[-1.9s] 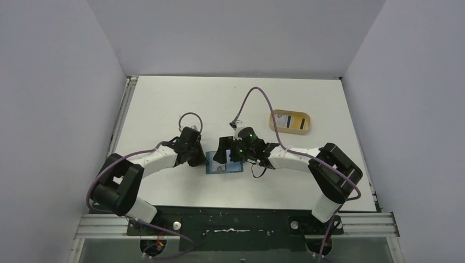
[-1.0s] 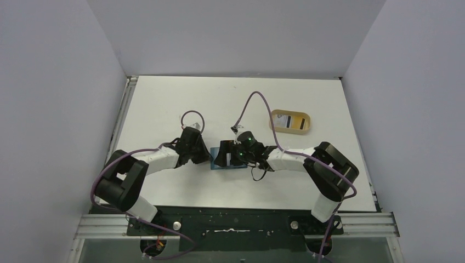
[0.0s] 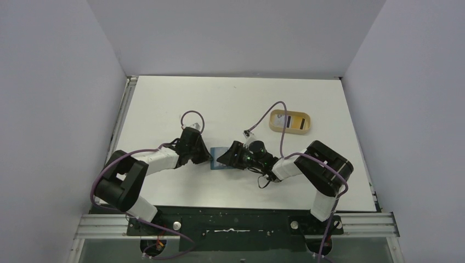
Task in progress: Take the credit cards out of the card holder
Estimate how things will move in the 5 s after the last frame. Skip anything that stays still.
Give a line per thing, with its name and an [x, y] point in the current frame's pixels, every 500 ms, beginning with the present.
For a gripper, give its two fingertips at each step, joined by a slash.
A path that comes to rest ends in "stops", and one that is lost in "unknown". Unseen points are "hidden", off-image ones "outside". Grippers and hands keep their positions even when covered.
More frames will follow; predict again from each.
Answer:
blue card holder: [228, 158] [228, 158] [228, 158] [228, 158] [228, 158] [228, 158] [228, 161] [225, 164] [222, 166] [225, 157] [232, 165]
silver credit card: [222, 158] [222, 158] [224, 158] [228, 158] [234, 158] [271, 124] [283, 120] [283, 120] [283, 121] [283, 121] hidden
robot's left gripper: [212, 159]/[212, 159] [212, 159]/[212, 159] [211, 159]/[211, 159] [211, 159]/[211, 159] [211, 159]/[211, 159] [211, 159]/[211, 159] [210, 161]/[210, 161] [208, 164]/[208, 164] [204, 166]/[204, 166] [211, 148]/[211, 148] [222, 159]/[222, 159]
robot's right gripper: [217, 160]/[223, 162] [211, 157]/[217, 159] [216, 153]/[223, 155] [225, 158]/[229, 159] [235, 160]/[235, 160] [267, 126]/[267, 126] [282, 121]/[282, 121] [283, 120]/[283, 120] [281, 110]/[290, 114] [276, 99]/[291, 102] [266, 122]/[280, 124]

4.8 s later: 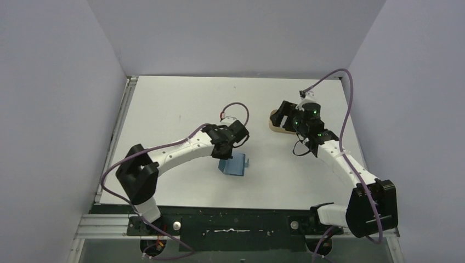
pale grey credit card: hidden hidden [232, 167] [234, 166] [235, 164] hidden hidden [237, 159] [235, 161] stops
robot's left gripper: [221, 155]/[221, 155] [210, 165]/[210, 165] [210, 167]/[210, 167] [212, 166]/[212, 166] [214, 164]/[214, 164] stops
robot's right gripper: [271, 117]/[286, 120] [247, 130]/[260, 128] [217, 148]/[229, 147] [204, 157]/[215, 157] [206, 159]/[219, 160] [216, 159]/[231, 159] [215, 158]/[230, 159] [215, 152]/[224, 156] [213, 156]/[223, 160] [220, 160]/[227, 164] [224, 163]/[225, 164]

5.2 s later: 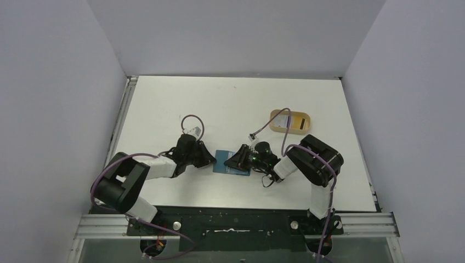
blue card holder: [232, 163] [233, 162] [233, 162] [234, 162] [234, 163] [226, 163] [220, 158] [218, 160] [218, 156] stops
pale grey credit card: [235, 163] [235, 162] [235, 162] [236, 162] [239, 162] [263, 134] [288, 129] [285, 120] [283, 118] [283, 118] hidden
robot's left gripper: [216, 161]/[216, 161] [216, 160]/[216, 160] [216, 160]/[216, 160] [217, 160]/[217, 160] [217, 161]/[217, 161] [209, 162]/[209, 162] [204, 154]/[204, 154] [202, 155]/[202, 155] [205, 148]/[205, 148] [209, 146]/[209, 146] [210, 148]/[210, 148]
robot's right gripper: [224, 163]/[225, 164] [223, 161]/[225, 162] [227, 161]/[228, 161] [229, 161]/[229, 161] [239, 164]/[239, 164] [261, 136]/[261, 136] [290, 130]/[290, 130] [287, 121]/[287, 121] [283, 115]/[285, 118] [277, 109]/[289, 116] [250, 125]/[266, 126]

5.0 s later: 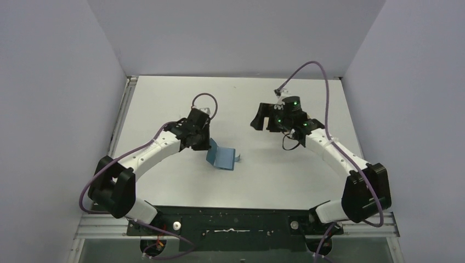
blue card holder: [222, 155] [224, 158] [224, 160] [220, 161] [219, 159] [225, 161] [227, 162] stops
robot's left gripper: [210, 148]/[210, 148] [214, 150]/[214, 150] [214, 151]/[216, 151] [205, 147]/[216, 146] [188, 155]/[197, 153] [207, 158]/[215, 156] [216, 162]/[223, 160] [223, 160]/[225, 159] [223, 162]/[223, 162] stops
robot's right gripper: [251, 124]/[267, 125] [234, 157]/[249, 154] [239, 161]/[244, 160] [242, 162]/[242, 162] [242, 163]/[242, 163] [242, 165]/[242, 165] [242, 165]/[242, 165] [243, 165]/[243, 165] [242, 164]/[243, 164] [233, 159]/[233, 159] [225, 162]/[232, 161]

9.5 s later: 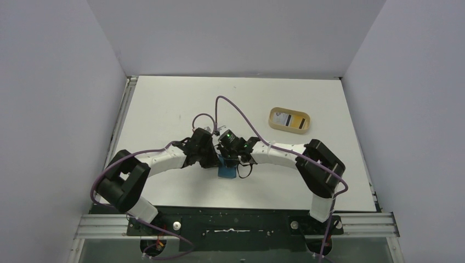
robot's left gripper: [221, 165]/[221, 165] [222, 165]/[222, 165] [222, 166]/[222, 166] [221, 166]/[221, 166] [220, 167]/[220, 167] [220, 167]/[220, 167] [219, 165]/[219, 165] [209, 149]/[224, 141] [183, 122]/[201, 117] [168, 119]/[188, 118] [165, 121]/[186, 119]
robot's right gripper: [225, 164]/[225, 164] [227, 165]/[227, 165] [227, 165]/[227, 165] [226, 166]/[226, 166] [226, 167]/[226, 167] [226, 174]/[226, 174] [224, 165]/[238, 158] [235, 144]/[254, 138] [244, 134]/[264, 132] [255, 129]/[276, 128] [260, 127]/[282, 126]

